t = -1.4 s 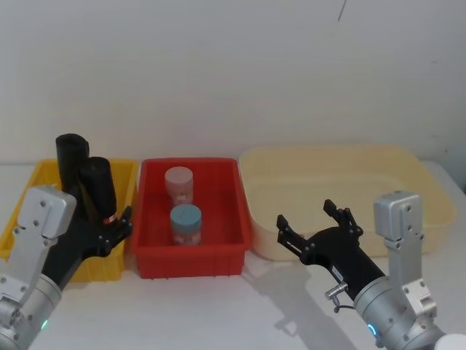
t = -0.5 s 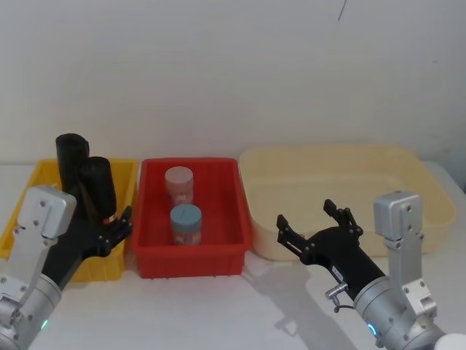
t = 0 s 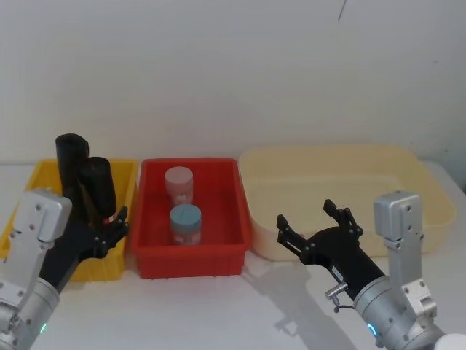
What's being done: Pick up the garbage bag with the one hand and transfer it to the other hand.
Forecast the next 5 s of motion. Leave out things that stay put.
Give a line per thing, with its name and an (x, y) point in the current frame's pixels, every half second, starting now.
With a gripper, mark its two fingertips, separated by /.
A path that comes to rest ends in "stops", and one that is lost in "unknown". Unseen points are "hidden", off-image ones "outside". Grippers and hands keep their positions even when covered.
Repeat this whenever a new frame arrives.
black garbage bag roll: (100, 202) (100, 202) (100, 202) (99, 202) (98, 201) (96, 201) (102, 165) (141, 122) (197, 136) (253, 151) (298, 162)
robot's left gripper: (75, 188)/(126, 209) (65, 188)/(117, 206) (67, 186)/(118, 203) (74, 176)/(122, 192) (75, 171)/(117, 183) (85, 171)/(111, 178) (92, 136)/(118, 145) (134, 88)/(159, 102) (202, 90)/(223, 106) (269, 116)/(287, 131) (298, 129)/(316, 145)

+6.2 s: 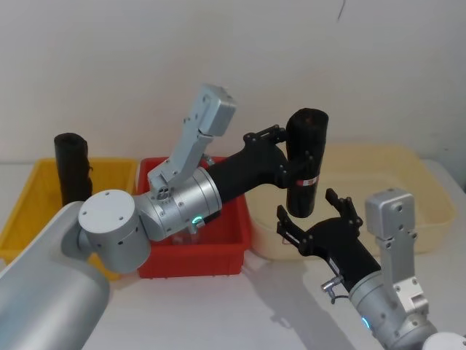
black garbage bag roll: (305, 161) (303, 161) (302, 160) (302, 160) (305, 158) (335, 149) (365, 140) (385, 141) (389, 157) (394, 174) (397, 184)
robot's left gripper: (304, 126)/(323, 143) (304, 126)/(323, 143) (304, 126)/(323, 143) (304, 126)/(323, 143) (301, 123)/(327, 146) (296, 119)/(331, 151) (296, 119)/(331, 151) (296, 119)/(331, 151) (296, 119)/(331, 151) (292, 118)/(328, 150) (257, 108)/(299, 142)
robot's right gripper: (278, 206)/(324, 188) (271, 196)/(319, 177) (262, 187)/(307, 171) (274, 180)/(300, 173) (281, 178)/(302, 173) (292, 172)/(313, 168) (334, 160)/(354, 157) (372, 150)/(400, 147) (365, 136)/(411, 128) (343, 105)/(392, 89) (316, 112)/(364, 92)

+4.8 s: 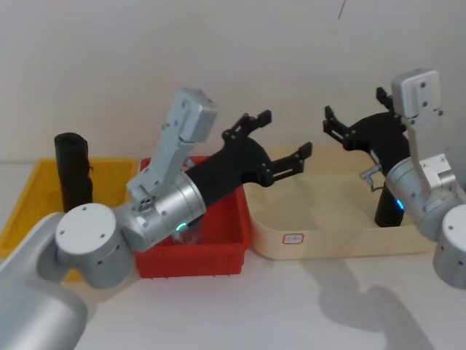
robot's left gripper: (274, 112)/(312, 145) (222, 104)/(270, 141) (159, 118)/(215, 154) (134, 131)/(193, 165) (126, 134)/(186, 169) stops
robot's right gripper: (325, 106)/(374, 87) (299, 126)/(346, 106) (268, 153)/(311, 129) (238, 181)/(279, 156) (200, 207)/(238, 180) (165, 223)/(202, 195) (147, 223)/(184, 196) (158, 205)/(195, 183) (164, 207)/(200, 185) (162, 216)/(198, 194) (166, 216)/(201, 196)

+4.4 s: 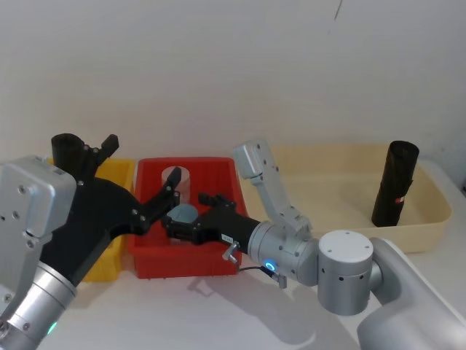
small jar with blue lid: (184, 225) (184, 225) (184, 225) (184, 225) (186, 222) (194, 204) (222, 173) (260, 167) (284, 189) (292, 199) (290, 200)
robot's right gripper: (162, 215)/(198, 193) (165, 216)/(200, 195) (169, 217)/(203, 197) (165, 220)/(199, 200) (166, 219)/(193, 203) (171, 197)/(194, 186) (201, 155)/(226, 147) (250, 141)/(276, 134) (277, 147)/(303, 140) (277, 153)/(316, 143) (263, 148)/(303, 137)

